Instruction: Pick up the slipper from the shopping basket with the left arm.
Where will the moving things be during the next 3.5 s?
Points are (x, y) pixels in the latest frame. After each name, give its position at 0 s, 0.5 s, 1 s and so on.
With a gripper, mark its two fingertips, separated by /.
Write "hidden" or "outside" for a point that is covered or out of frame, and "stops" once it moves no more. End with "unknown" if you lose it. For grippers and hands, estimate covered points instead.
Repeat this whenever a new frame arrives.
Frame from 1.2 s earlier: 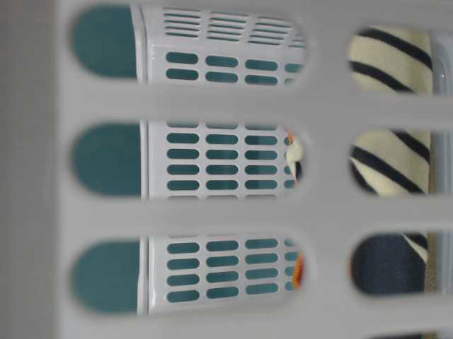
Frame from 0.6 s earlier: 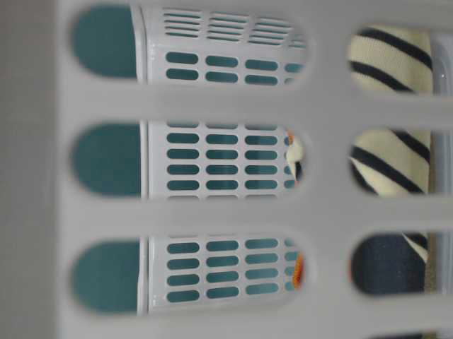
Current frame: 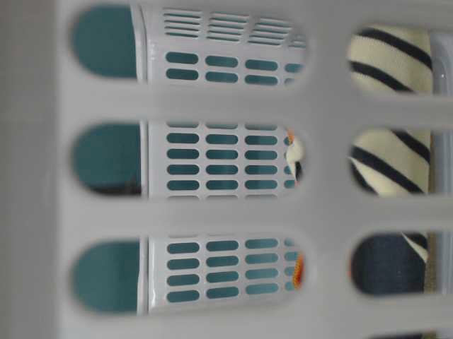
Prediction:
cream and navy striped slipper: (389, 182) (389, 182) (391, 182) (393, 182) (306, 176) (146, 174) (63, 185) (104, 178)
black robot gripper: (142, 188)/(140, 206) (199, 88)/(216, 112) (303, 76)/(304, 122) (360, 92)/(359, 139) (279, 131)/(278, 148) (120, 162)/(121, 174) (35, 161)/(36, 172) (72, 153)/(74, 163)

